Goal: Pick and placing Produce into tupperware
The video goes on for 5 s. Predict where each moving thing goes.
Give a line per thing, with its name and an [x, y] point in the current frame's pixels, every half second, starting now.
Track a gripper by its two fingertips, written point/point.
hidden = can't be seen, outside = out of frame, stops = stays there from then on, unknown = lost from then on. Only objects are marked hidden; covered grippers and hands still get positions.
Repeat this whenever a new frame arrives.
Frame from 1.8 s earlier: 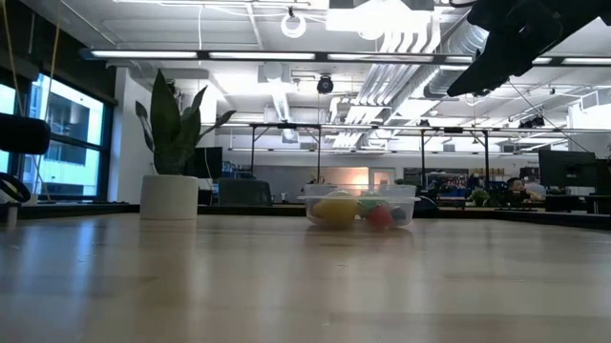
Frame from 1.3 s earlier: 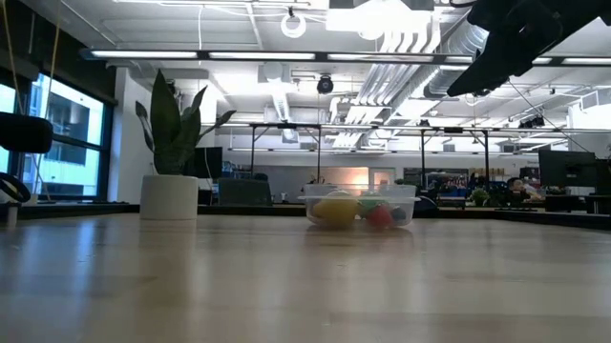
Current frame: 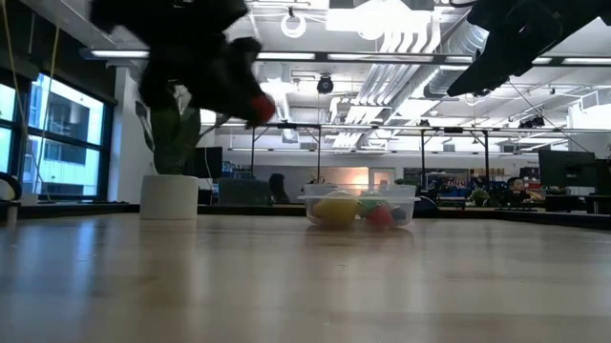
red toy strawberry: [258, 110] [342, 137] [373, 165] [366, 171] [368, 194] [368, 209] stops
robot's left gripper: [265, 106]/[253, 113] [354, 121]/[348, 125] [380, 158]/[373, 162] [373, 166]/[366, 170] [373, 165]/[365, 170] [367, 160]/[354, 165] [257, 100]/[223, 82] [55, 58]/outside outside outside outside

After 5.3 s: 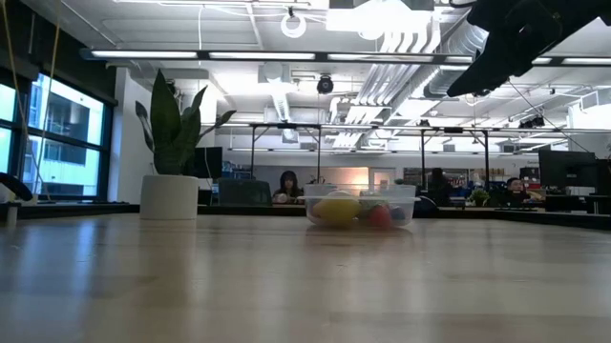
green toy pear: hidden hidden hidden hidden hidden hidden [178, 160] [313, 126] [358, 155] [362, 179] [360, 182]
robot's left gripper: outside outside outside outside outside outside [129, 164]/[119, 169] [324, 122]/[328, 121] [371, 148]/[373, 147] [374, 174]/[375, 174] [376, 170]/[375, 173]

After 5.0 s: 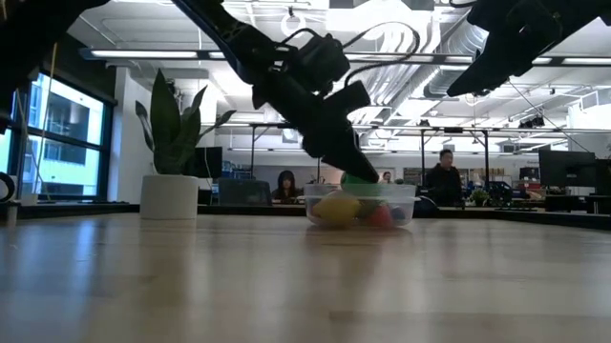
robot's left gripper: [376, 170]/[375, 173] [388, 115]/[383, 104] [342, 34]/[336, 25] outside outside outside [149, 3]/[149, 2] [158, 33]/[157, 33] [159, 36]/[159, 36] [163, 42]/[163, 42] [162, 41]/[162, 41]
robot's right gripper: [450, 91]/[448, 94] [450, 91]/[448, 94] [450, 91]/[448, 94] [450, 91]/[448, 94] [451, 90]/[449, 93] [452, 89]/[449, 93] [420, 2]/[418, 10] outside outside outside [482, 22]/[482, 22]

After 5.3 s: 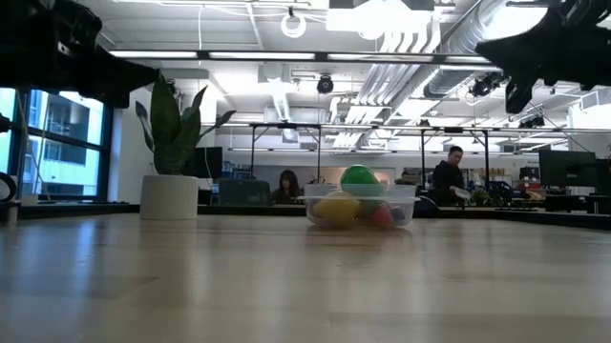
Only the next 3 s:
robot's left gripper: [161, 58]/[161, 58] [160, 73]/[160, 73] stops
robot's right gripper: [477, 44]/[477, 44] [472, 94]/[472, 94] stops

